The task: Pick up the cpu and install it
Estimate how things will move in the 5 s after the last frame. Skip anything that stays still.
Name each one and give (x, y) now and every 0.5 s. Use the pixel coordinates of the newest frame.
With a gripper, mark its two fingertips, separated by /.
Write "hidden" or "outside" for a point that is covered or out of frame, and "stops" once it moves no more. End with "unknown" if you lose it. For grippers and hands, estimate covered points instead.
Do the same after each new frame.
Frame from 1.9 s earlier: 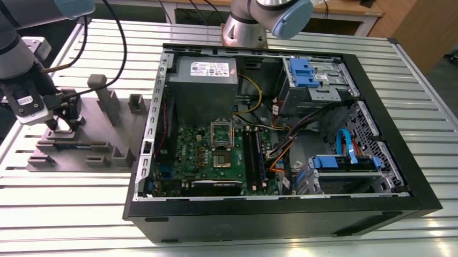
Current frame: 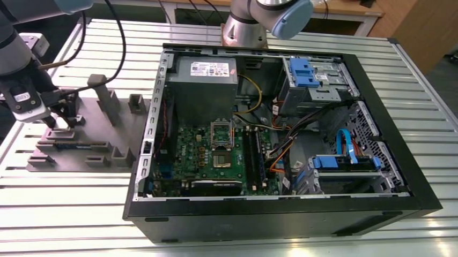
silver square CPU: (62, 123) (61, 122) (60, 121) (58, 119) (57, 119) stops

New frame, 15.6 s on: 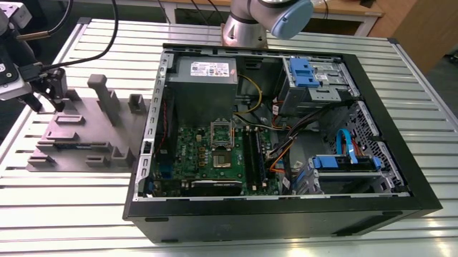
silver square CPU: (47, 106) (46, 105) (45, 105) (45, 104) (44, 103) (43, 102) (42, 101) (41, 100) (40, 99) stops
gripper: (60, 111)/(40, 112) (59, 111)/(40, 111) (59, 110)/(39, 110) (58, 109)/(38, 109) (57, 108)/(37, 108) (57, 107)/(36, 107) (56, 106)/(35, 106) (55, 105)/(34, 105) (54, 103)/(33, 104) (53, 102)/(32, 102) (51, 100)/(30, 101)

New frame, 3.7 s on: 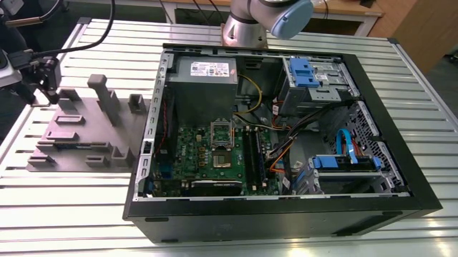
silver square CPU: (41, 99) (40, 98) (38, 97) (37, 96) (36, 94) (35, 93) (33, 91) (32, 90) stops
gripper: (54, 104)/(34, 104) (53, 103)/(33, 103) (52, 101)/(31, 102) (51, 100)/(30, 100) (50, 98)/(29, 99) (49, 97)/(28, 97) (47, 95)/(26, 95) (46, 94)/(25, 94) stops

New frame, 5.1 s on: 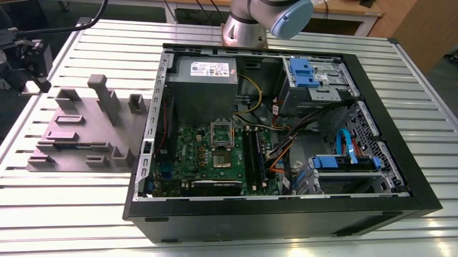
silver square CPU: (31, 88) (30, 87) (29, 86) (28, 85) (27, 84) (27, 83) (26, 81) (25, 80) (24, 79) (23, 78) (21, 76)
gripper: (45, 92)/(23, 92) (44, 92)/(23, 92) (44, 91)/(22, 91) (43, 90)/(21, 90) (42, 88)/(20, 88) (41, 87)/(19, 87) (40, 86)/(17, 86) (39, 85)/(16, 85) (38, 84)/(15, 84) (37, 83)/(15, 83) (36, 81)/(13, 81)

